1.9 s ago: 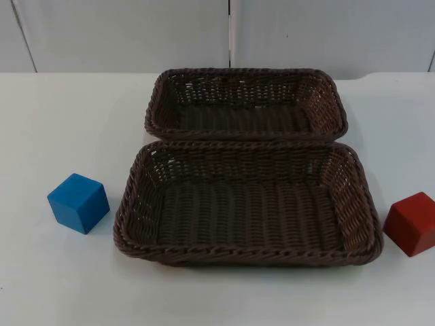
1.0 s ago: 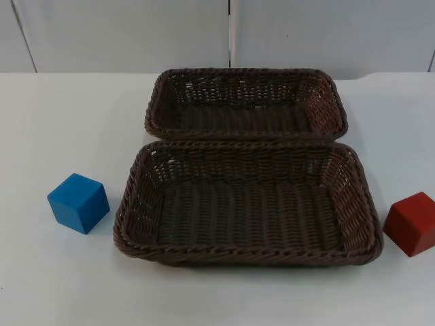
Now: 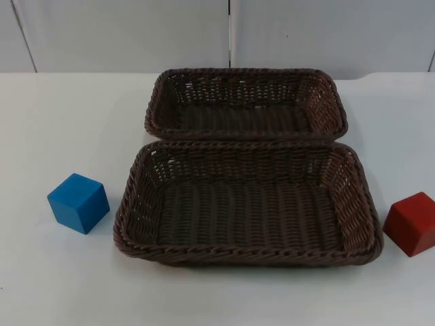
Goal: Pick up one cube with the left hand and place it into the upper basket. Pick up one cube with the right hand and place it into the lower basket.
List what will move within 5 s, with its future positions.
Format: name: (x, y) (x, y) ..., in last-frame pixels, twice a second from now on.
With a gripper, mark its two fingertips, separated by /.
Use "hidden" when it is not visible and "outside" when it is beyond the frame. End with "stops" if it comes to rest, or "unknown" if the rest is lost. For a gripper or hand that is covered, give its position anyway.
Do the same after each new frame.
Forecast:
robot's left gripper: outside outside outside outside outside outside outside outside/(22, 145) outside/(51, 163) outside/(61, 175) (27, 167)/(86, 180)

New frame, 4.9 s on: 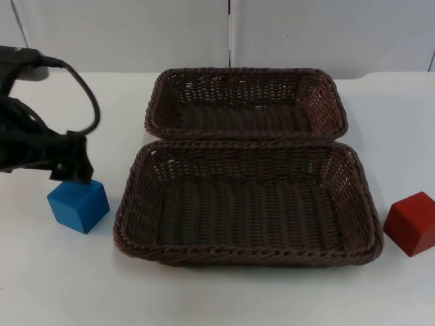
blue cube: (79, 203) (79, 203) (79, 203) (69, 168) (58, 123) (46, 79) (45, 61) (64, 27) (159, 23) (214, 57) (221, 102)
robot's left gripper: (17, 166)/(78, 175) (35, 183)/(91, 199) (45, 198)/(96, 216) (57, 202)/(85, 211) (44, 134)/(77, 140) (26, 67)/(63, 72) (26, 59)/(64, 61) (37, 17)/(74, 17) (155, 12)/(185, 16) (213, 50)/(238, 55) (213, 103)/(236, 108)

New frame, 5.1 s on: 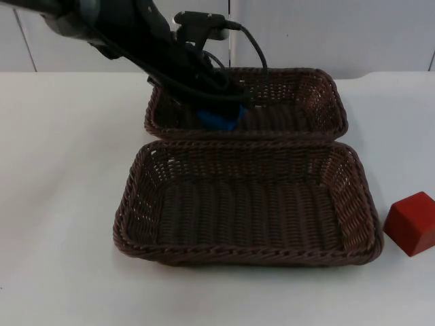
robot's left gripper: (213, 105)/(237, 110) (208, 101)/(250, 109) (208, 10)/(257, 17) outside outside outside outside outside outside outside outside

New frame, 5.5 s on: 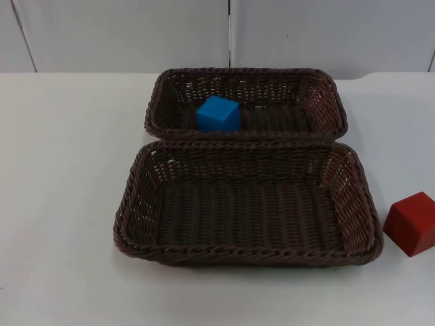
red cube: (415, 223) (415, 223) (415, 223) (415, 223) (415, 223) (424, 211) hidden hidden (434, 104) (412, 97) (299, 123)
robot's right gripper: outside outside outside (432, 214)/outside (407, 248)/outside (416, 241)/outside outside outside outside (406, 109)/outside (266, 144)/(291, 131)

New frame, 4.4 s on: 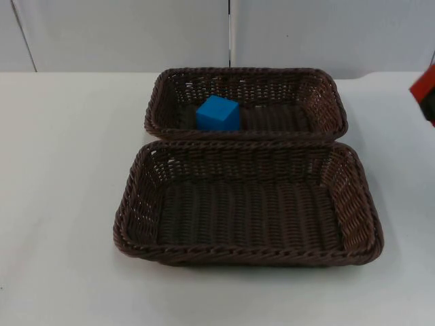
red cube: (434, 92) (321, 118) (254, 149) (254, 186) (252, 205) stops
robot's right gripper: (426, 109)/outside (283, 138)/(309, 126) (243, 162)/(268, 148) (246, 211)/(269, 196) (243, 221)/(272, 202) (241, 132)/(274, 116) (283, 31)/(320, 17) (365, 20)/(403, 2) outside outside outside

